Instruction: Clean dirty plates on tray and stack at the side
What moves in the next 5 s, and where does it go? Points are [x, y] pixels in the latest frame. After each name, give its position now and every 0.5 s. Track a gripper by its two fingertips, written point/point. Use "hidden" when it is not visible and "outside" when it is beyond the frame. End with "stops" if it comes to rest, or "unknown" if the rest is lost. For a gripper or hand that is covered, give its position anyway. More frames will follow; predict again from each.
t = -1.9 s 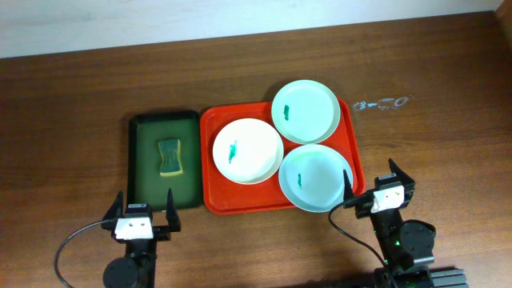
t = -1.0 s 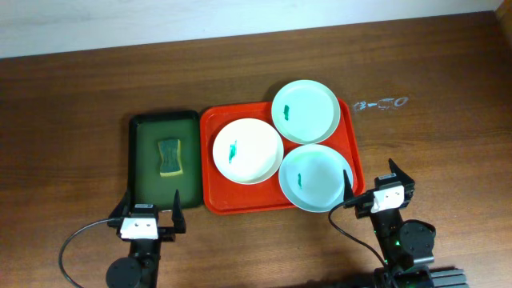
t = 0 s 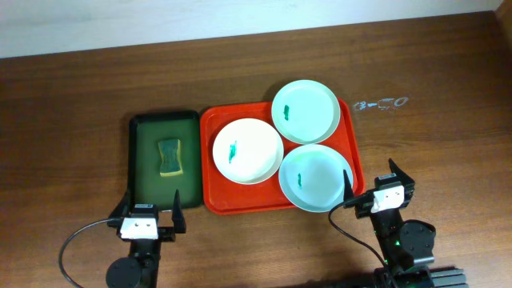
robot's left gripper: [130, 190]/[175, 191] [130, 190]/[175, 191] [130, 190]/[175, 191] [130, 190]/[175, 191] [123, 190]/[173, 195] [129, 136]/[176, 137] [151, 140]/[188, 135] [151, 140]/[172, 135] [149, 139]/[176, 133] [160, 160]/[181, 155] [165, 159]/[178, 156]
robot's right gripper: [346, 171]/[389, 161] [346, 171]/[389, 161] [346, 171]/[389, 161] [344, 171]/[386, 159] [345, 168]/[387, 156] [315, 120]/[344, 117] [274, 151]/[285, 150] [281, 142]/[290, 142] [283, 146]/[285, 146] stops

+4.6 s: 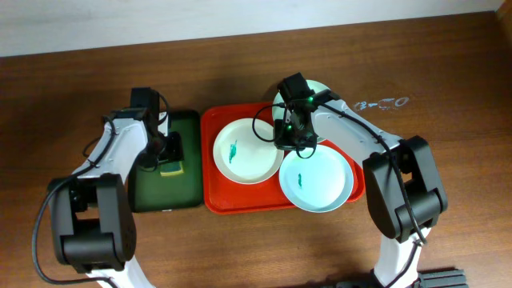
green and yellow sponge: [170, 158] [168, 158] [166, 159] [162, 149] [167, 142] [169, 141] [169, 141] [169, 141] [190, 145] [211, 149] [224, 153]
robot's left gripper: [163, 162]/[181, 158] [165, 160]/[178, 157] [169, 159]/[174, 158] [159, 138]/[159, 138] [169, 136]/[169, 136] [170, 134]/[170, 134] [170, 134]/[170, 134] [170, 135]/[170, 135] [176, 135]/[176, 135] [221, 142]/[221, 142] [232, 148]/[232, 148]

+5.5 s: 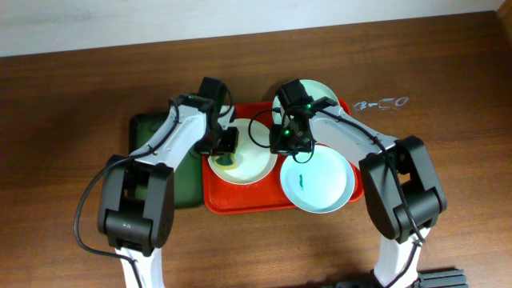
green and yellow sponge: [225, 156] [233, 154] [225, 154] [190, 142] [170, 164] [167, 171] [166, 170] [166, 170] [166, 170] [166, 170] hidden
white plate: [242, 151] [242, 151] [242, 151] [242, 151] [242, 151] [242, 151] [242, 151] [239, 148] [232, 130] [207, 149] [187, 166]
robot's left gripper: [230, 152]/[230, 152] [245, 141]/[245, 141] [233, 149]/[233, 149] [194, 133]/[194, 133] [171, 158]/[171, 158] [166, 164]/[166, 164] [143, 156]/[170, 152] [116, 135]/[153, 117] stops
robot's right gripper: [276, 151]/[276, 151] [277, 151]/[277, 151] [277, 150]/[277, 150] [276, 151]/[278, 151] [274, 151]/[279, 151] [275, 150]/[279, 150] [271, 150]/[277, 150] [275, 154]/[275, 154] [267, 124]/[267, 124] [225, 91]/[225, 91] [195, 72]/[200, 68]

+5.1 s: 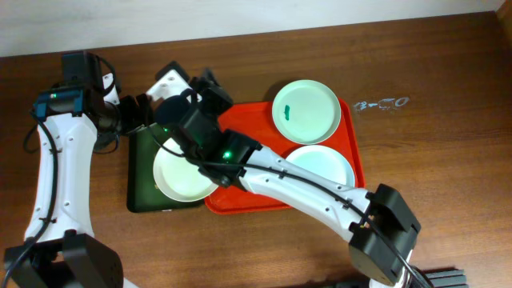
white plate: [187, 168] [189, 166] [189, 167] [189, 175] [191, 180] [191, 180] [190, 176] [193, 149] [197, 120] [227, 96] [397, 108]
robot's left gripper: [117, 135]/[154, 117] [117, 135]/[154, 117] [117, 135]/[154, 117] [104, 138]/[140, 118] [64, 169]/[94, 138] stops
robot's right gripper: [200, 81]/[212, 71] [229, 133]/[250, 126] [220, 164]/[230, 160] [226, 159]/[226, 159] [231, 133]/[231, 133] [219, 169]/[234, 163] [221, 160]/[222, 160] [215, 86]/[215, 86] [187, 69]/[188, 69] [261, 82]/[261, 82] [441, 131]/[442, 131]

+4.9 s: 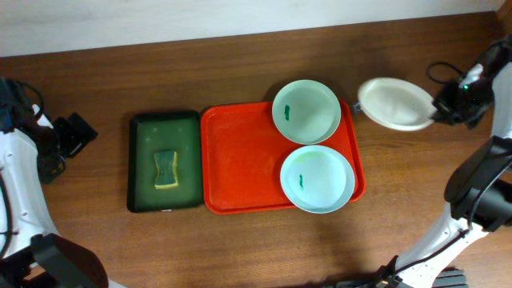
green and yellow sponge: [166, 170] [166, 170] [166, 170] [166, 170] [166, 170] [166, 170] [166, 170] [165, 168] [160, 152] [162, 140] [193, 152]
white plate: [398, 104] [392, 132] stops
light blue plate: [318, 179] [318, 179] [318, 179] [285, 174] [253, 169] [247, 168] [248, 168] [248, 168] [247, 167] stops
robot's left gripper: [64, 169]/[94, 138] [64, 169]/[94, 138] [64, 169]/[94, 138] [64, 169]/[94, 138] [64, 169]/[94, 138] [110, 159]/[142, 137] [158, 164]/[177, 160] [166, 173]/[167, 173] [152, 141]/[152, 141] [152, 141]/[152, 141] [199, 150]/[199, 150]
robot's right gripper: [431, 118]/[431, 118] [406, 145]/[425, 155] [353, 167]/[373, 169] [342, 179]/[343, 179] [279, 171]/[282, 172] [280, 168]/[282, 168] [280, 168]/[284, 168] [280, 168]/[284, 168] [279, 163]/[279, 163] stops

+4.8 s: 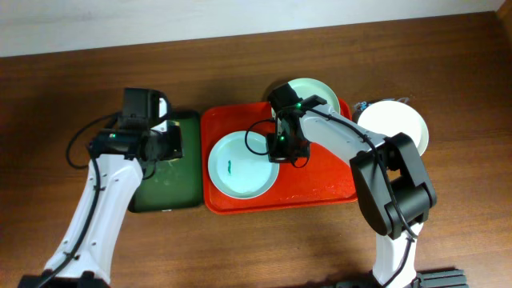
green and yellow sponge: [170, 142] [227, 166] [238, 162] [233, 166] [175, 158] [174, 165] [173, 169] stops
light blue plate: [243, 165] [243, 165] [243, 165] [243, 165] [243, 165] [243, 165] [245, 157] [223, 135] [203, 114] [250, 102] [297, 91]
robot's left gripper: [169, 143]/[169, 143] [229, 165]/[229, 165] [243, 159]/[243, 159] [239, 165]/[239, 165] [173, 154]/[173, 154] [160, 171]/[179, 168] [93, 154]/[131, 134] stops
robot's right gripper: [276, 162]/[276, 162] [276, 162]/[276, 162] [276, 161]/[276, 161] [276, 162]/[276, 162] [276, 162]/[276, 162] [274, 162]/[278, 162] [277, 166]/[277, 166] [256, 119]/[256, 119] [196, 87]/[196, 87] [194, 84]/[194, 84] [281, 88]/[281, 88]

